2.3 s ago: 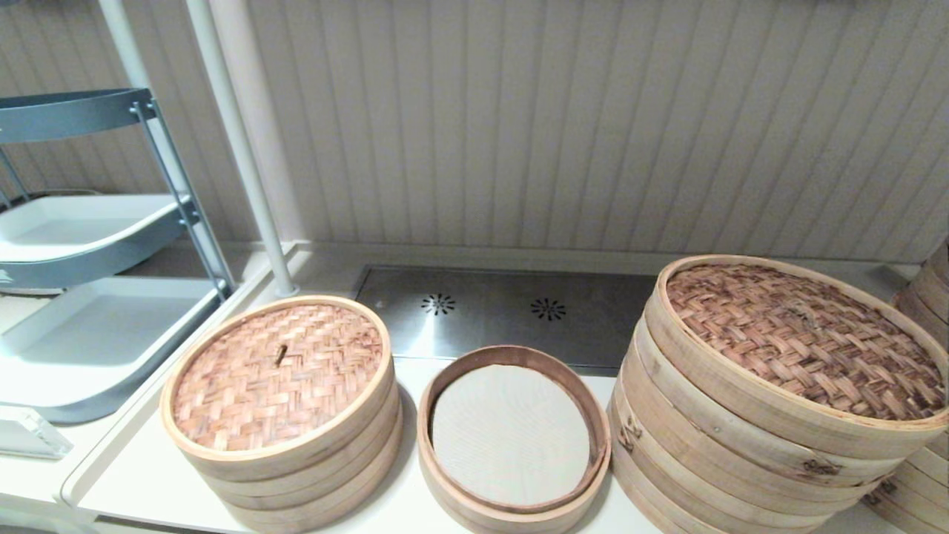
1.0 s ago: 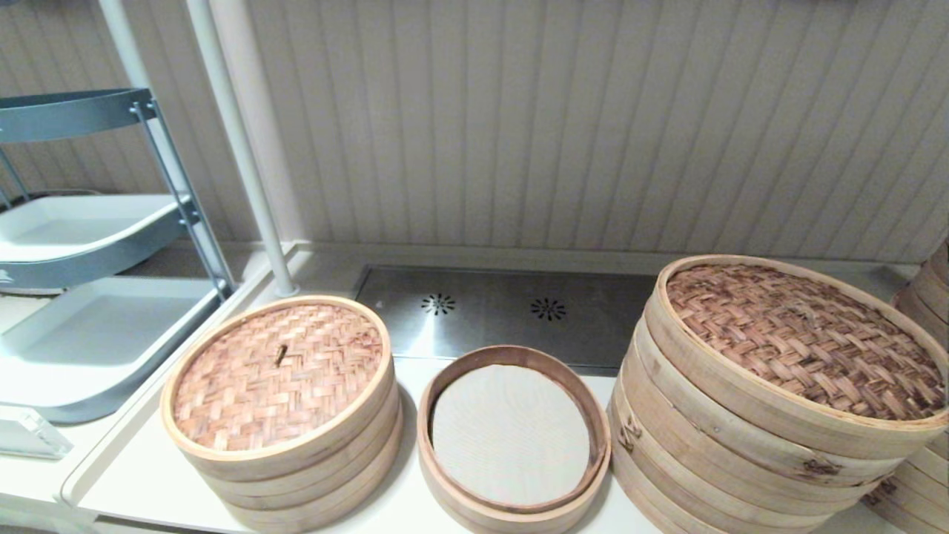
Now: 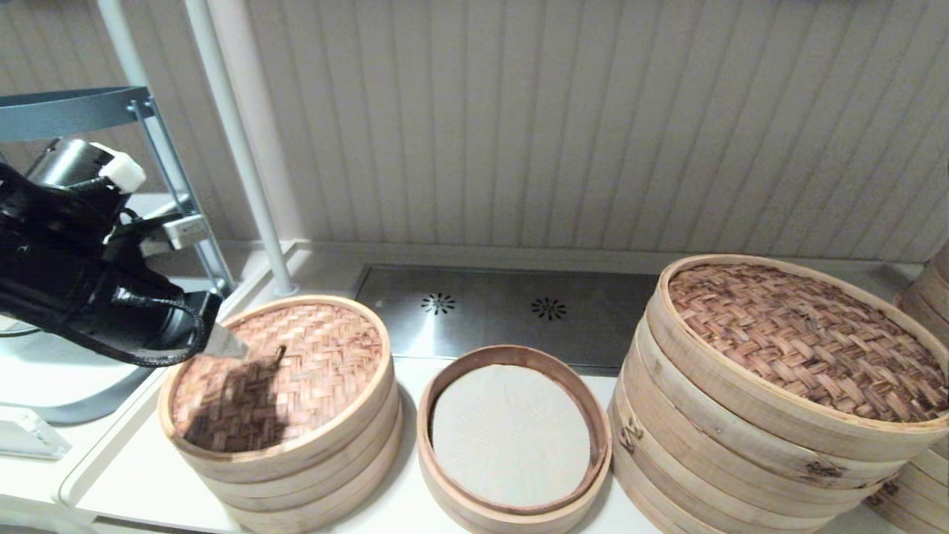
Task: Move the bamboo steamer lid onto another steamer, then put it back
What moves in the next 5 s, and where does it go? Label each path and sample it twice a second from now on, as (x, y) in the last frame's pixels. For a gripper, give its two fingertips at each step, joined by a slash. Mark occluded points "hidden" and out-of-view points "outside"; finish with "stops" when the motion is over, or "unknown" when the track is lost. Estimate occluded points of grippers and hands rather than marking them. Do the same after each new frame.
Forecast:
small woven bamboo steamer lid: (277, 384) (277, 384) (277, 384) (277, 384) (277, 384) (277, 384) (277, 384) (277, 384) (277, 384) (271, 370) (268, 352)
robot's left gripper: (222, 351)/(242, 350) (226, 342)/(280, 341) (240, 346)/(305, 346) (247, 345)/(316, 347) (239, 343)/(311, 347) (239, 343)/(312, 347) (239, 343)/(313, 348) (260, 345)/(291, 347) (274, 344)/(276, 344) (271, 324)/(273, 324) (268, 309)/(270, 309)

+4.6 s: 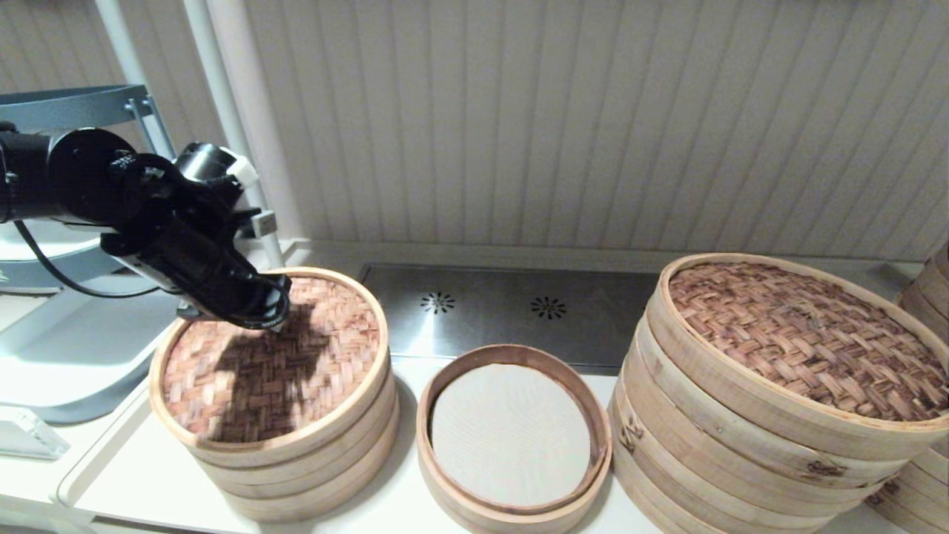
small woven bamboo steamer lid: (270, 366) (267, 348) (283, 342) (300, 336) (335, 330) (397, 351) (443, 371) (491, 391) (505, 401) (508, 406) (511, 409)
robot's left gripper: (270, 321)/(271, 321) (270, 309)/(271, 309) (288, 302)/(290, 302) (301, 287)/(303, 287) (333, 283)/(335, 284) (393, 306)/(395, 306) (441, 325)/(443, 326) (487, 338)/(488, 339) (500, 353)/(502, 353) (506, 362)/(508, 363) (510, 363)/(512, 364)

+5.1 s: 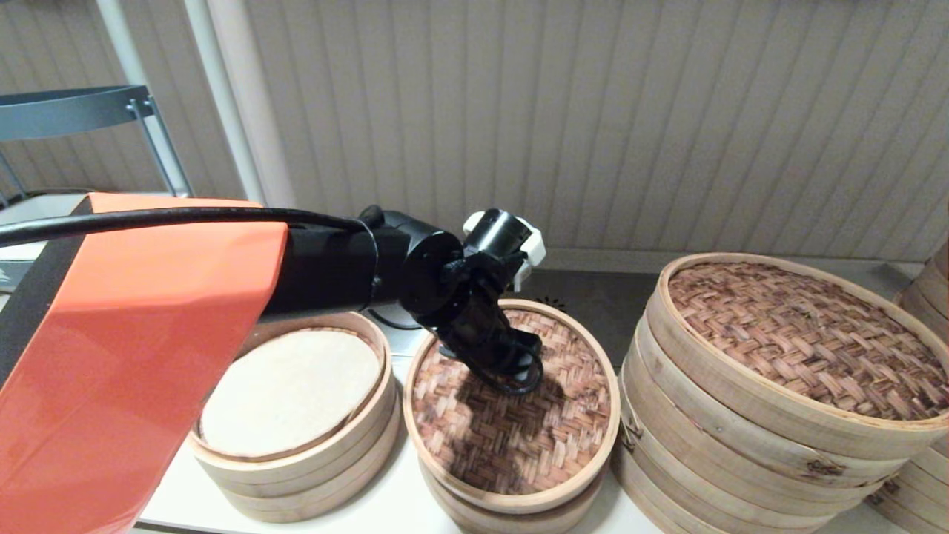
robot's left gripper: (510, 364)/(512, 364) (512, 368)/(514, 369) (514, 360)/(515, 360) (514, 365)/(516, 365) (522, 373)/(524, 374) (524, 374)/(526, 375) (522, 376)/(524, 377) (514, 373)/(532, 381) (498, 354)/(550, 374) (474, 310)/(518, 323) (356, 318)/(357, 318)

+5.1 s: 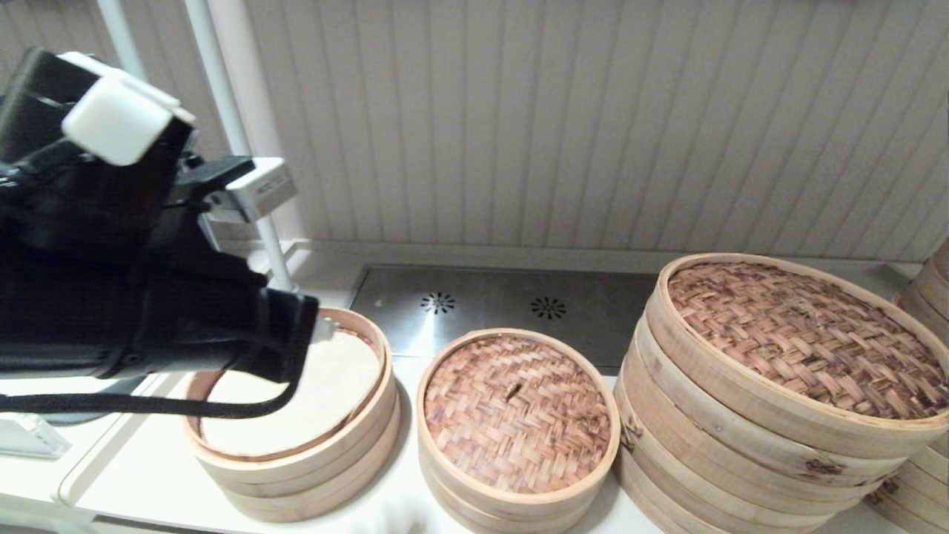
robot's left gripper: (327, 324)/(329, 324) (46, 428)/(48, 428) outside outside outside outside outside outside stops

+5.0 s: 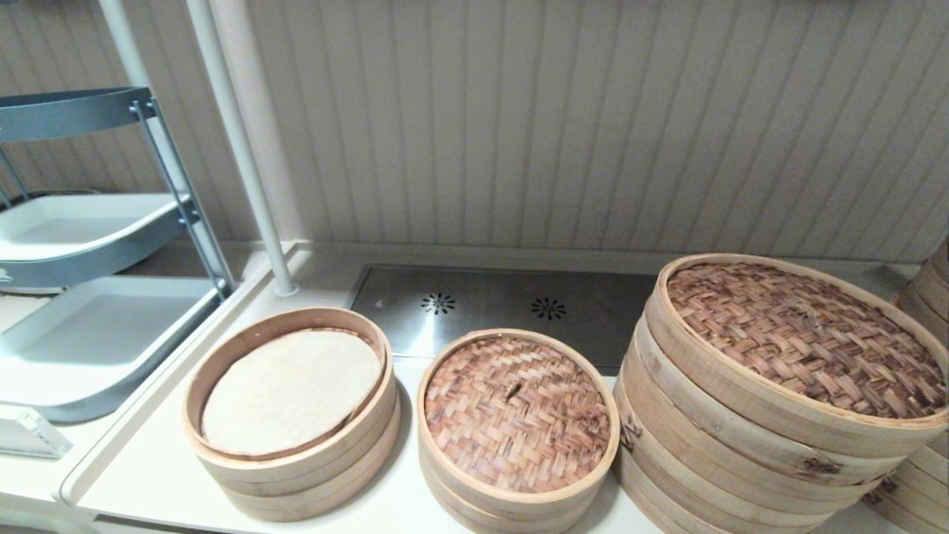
robot's left gripper: outside outside (5, 394)/(7, 395) (265, 302)/(266, 302) (442, 332)/(443, 333) (493, 353)/(531, 365) (488, 359)/(543, 377) (482, 361)/(543, 384) (485, 360)/(547, 386) (485, 349)/(551, 380) (485, 350)/(550, 381)

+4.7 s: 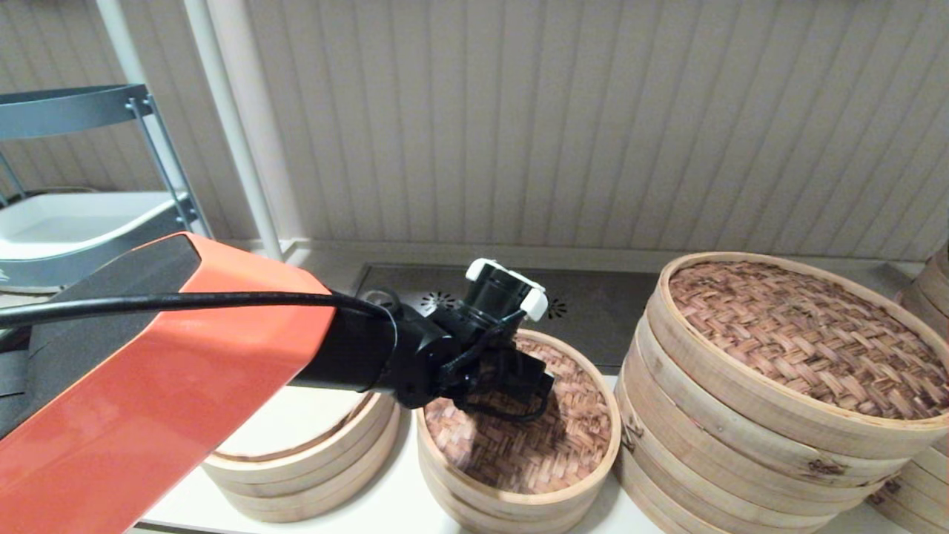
robot's left gripper: (485, 347)/(551, 378) (483, 357)/(548, 388) (488, 363)/(536, 387) (505, 375)/(506, 375) (503, 369)/(504, 369) (498, 372)/(499, 372) (485, 365)/(517, 380) (473, 363)/(526, 388) (467, 368)/(528, 400) (482, 376)/(514, 392) (502, 379)/(503, 380)

